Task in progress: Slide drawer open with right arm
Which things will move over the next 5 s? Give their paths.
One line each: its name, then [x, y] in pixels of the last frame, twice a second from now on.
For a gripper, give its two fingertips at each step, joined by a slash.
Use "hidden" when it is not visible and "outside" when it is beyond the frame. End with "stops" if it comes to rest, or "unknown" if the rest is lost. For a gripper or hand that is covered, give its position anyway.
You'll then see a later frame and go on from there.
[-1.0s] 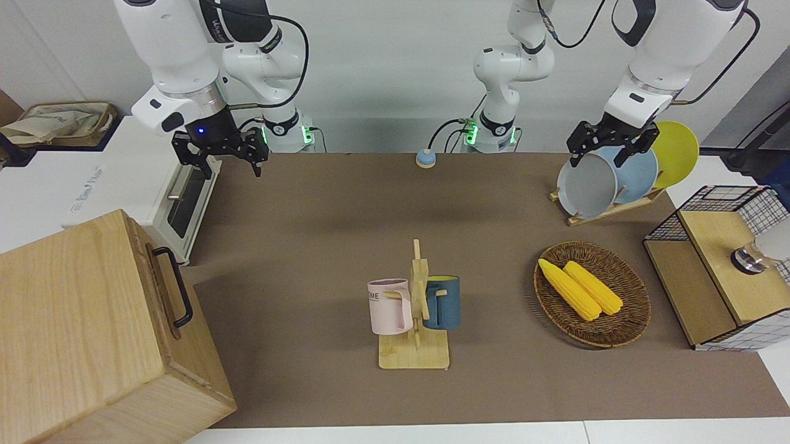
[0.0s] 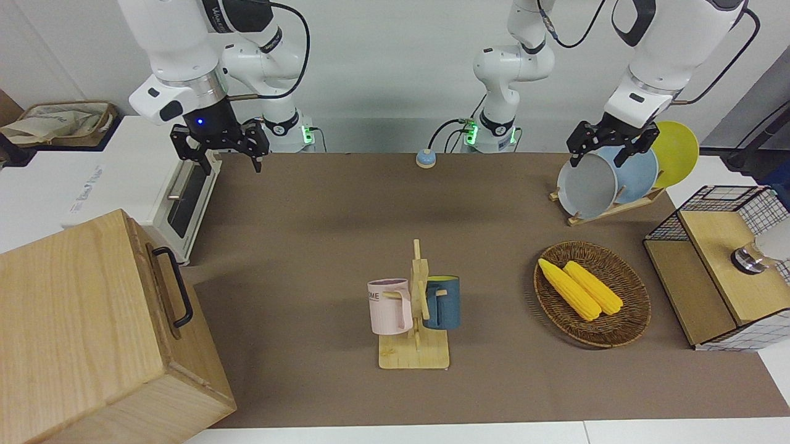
wooden drawer with black handle: [94, 333] [94, 333] [94, 333] [94, 333] [94, 333] [94, 333] [94, 333] [94, 333] [97, 332] [102, 330] [152, 307]
robot's right gripper: [212, 172]/[258, 170] [211, 170]/[260, 170] [213, 183]/[260, 195] [201, 228]/[240, 243] [194, 250]/[222, 263] [175, 260]/[199, 275] [171, 261]/[191, 279] [161, 269]/[181, 285] [162, 280]/[167, 284] [164, 280]/[169, 283] [214, 258]/[218, 262]

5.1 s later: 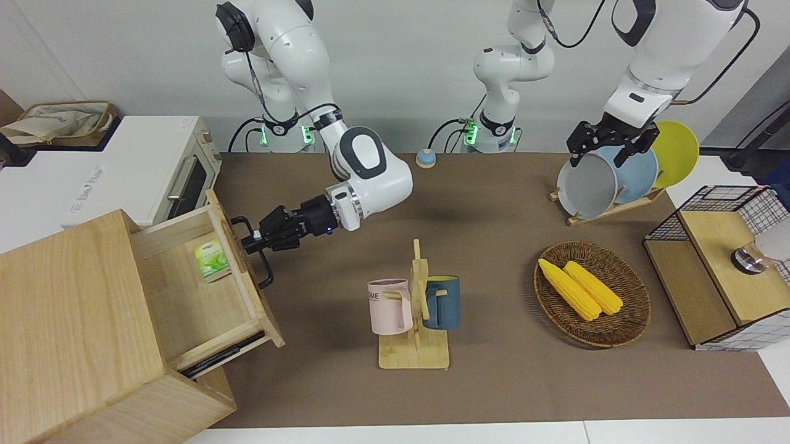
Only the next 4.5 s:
wooden drawer with black handle: [172, 298] [211, 281] [223, 275] stops
small green packet: [211, 260] [252, 242] [264, 237] stops
robot's right gripper: [236, 249]/[239, 253] [286, 225]/[288, 230] [294, 222]/[296, 226] [296, 208]/[300, 224] [304, 197]/[312, 224] [320, 191]/[332, 217] [331, 182]/[355, 205] [314, 159]/[351, 177] [269, 146]/[316, 158] [228, 154]/[275, 158]

